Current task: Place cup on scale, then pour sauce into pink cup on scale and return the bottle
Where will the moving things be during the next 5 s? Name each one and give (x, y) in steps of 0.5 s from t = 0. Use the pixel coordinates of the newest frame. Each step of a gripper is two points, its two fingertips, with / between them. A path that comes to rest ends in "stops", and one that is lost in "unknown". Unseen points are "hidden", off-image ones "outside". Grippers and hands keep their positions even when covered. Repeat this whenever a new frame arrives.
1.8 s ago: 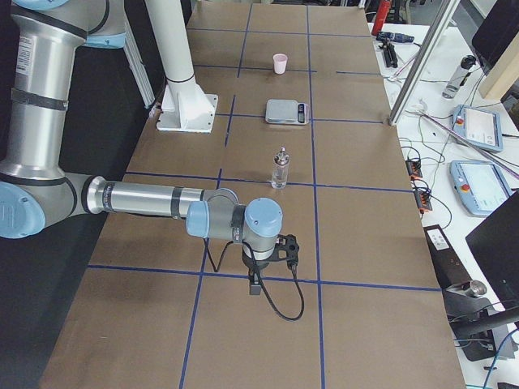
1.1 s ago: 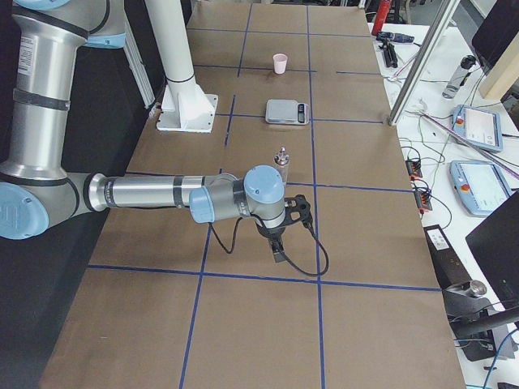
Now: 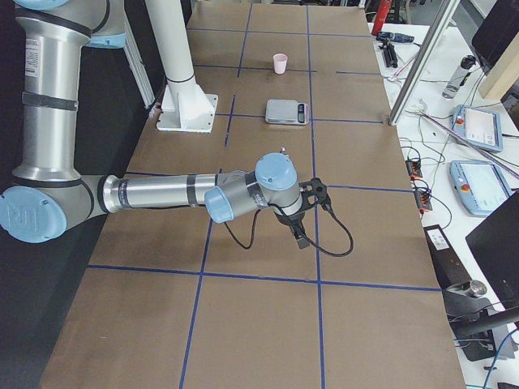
pink cup: (280, 63) (280, 63) (280, 63) (280, 63) (280, 63) (280, 63) (280, 64) (282, 65) (286, 70) (289, 89) (286, 97)
robot's left gripper: (311, 1)/(303, 7) (304, 22)/(300, 26) (296, 36)/(293, 41) (290, 40)/(288, 45) (284, 49)/(284, 53) (282, 53)/(282, 57) (281, 56)/(281, 58) (280, 56)/(280, 56) (287, 62)/(287, 62) (290, 81)/(290, 81) (287, 88)/(287, 88)

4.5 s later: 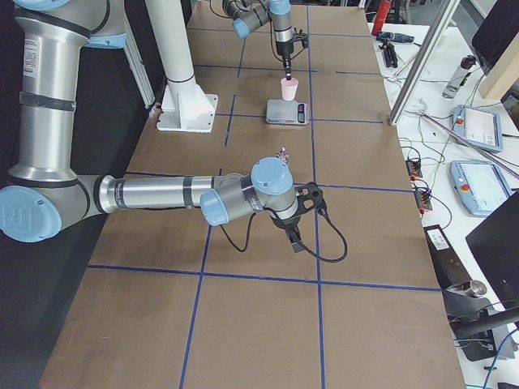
pink cup: (289, 89) (286, 97) (283, 99) stops
robot's left gripper: (290, 80)/(290, 81) (287, 88)/(287, 88) (284, 90)/(284, 90) (284, 88)/(284, 91) (285, 58)/(282, 66) (301, 19)/(295, 29) outside outside outside stops
robot's right gripper: (288, 221)/(298, 246) (288, 220)/(298, 246) (288, 220)/(298, 246) (288, 220)/(298, 246) (292, 203)/(301, 229) (290, 169)/(296, 194) (282, 144)/(284, 166) (276, 138)/(277, 157) (268, 141)/(270, 160) (269, 151)/(270, 168) (273, 158)/(274, 175)

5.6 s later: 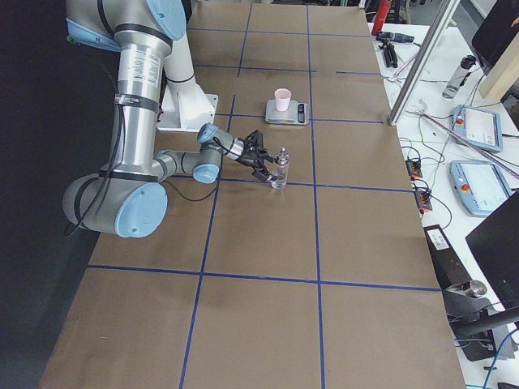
clear glass sauce bottle: (280, 170) (280, 170) (280, 170) (280, 170) (281, 169) (282, 162) (292, 145) (307, 122) (306, 112) (301, 114) (297, 115)
robot's right gripper: (275, 163)/(276, 179) (277, 166)/(279, 182) (278, 171)/(279, 187) (279, 171)/(280, 186) (282, 171)/(283, 183) (284, 166)/(285, 177) (293, 151)/(296, 160) (309, 131)/(312, 136) (308, 124)/(312, 125) (301, 126)/(305, 123) (299, 125)/(303, 118)

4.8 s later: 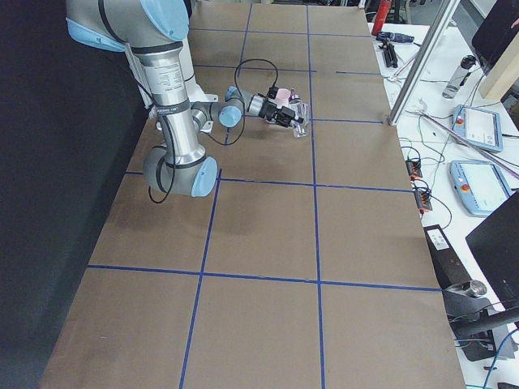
clear glass sauce bottle: (298, 116) (296, 115) (295, 114) (294, 112) (293, 111) (293, 109) (293, 107) stops
robot's right gripper: (300, 127)/(303, 122) (298, 124)/(301, 117) (297, 124)/(299, 115) (299, 120)/(300, 110) (300, 119)/(301, 107) (300, 117)/(301, 104) stops

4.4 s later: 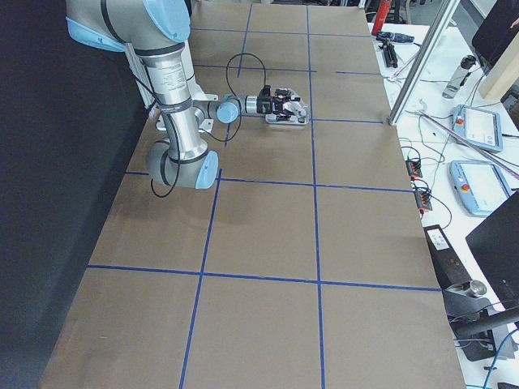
clear glass sauce bottle: (293, 105) (293, 104) (294, 103) (294, 101) (295, 99) (295, 96) (296, 93) (303, 112) (308, 129) (299, 140) (291, 151)
robot's right gripper: (301, 114)/(301, 101) (301, 113)/(301, 101) (301, 113)/(301, 101) (301, 112)/(301, 101) (300, 108)/(302, 102) (298, 99)/(301, 101) (297, 100)/(302, 106) (306, 115)/(309, 123) (307, 134)/(308, 146) (301, 151)/(300, 163) (290, 156)/(289, 167)

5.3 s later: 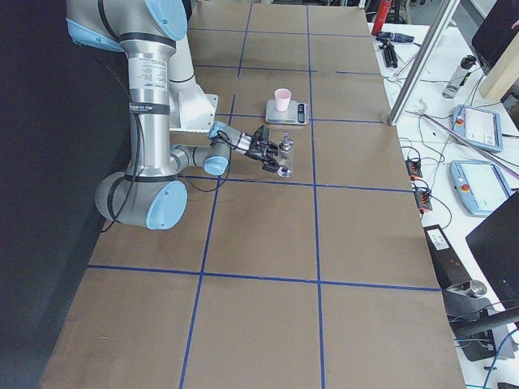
robot's right gripper: (288, 159)/(287, 170) (288, 160)/(287, 171) (288, 161)/(287, 172) (286, 158)/(285, 173) (286, 157)/(285, 173) (280, 156)/(280, 171) (272, 159)/(271, 175) (268, 172)/(268, 189) (285, 184)/(285, 201) (306, 205)/(308, 223) (309, 240)/(314, 262)

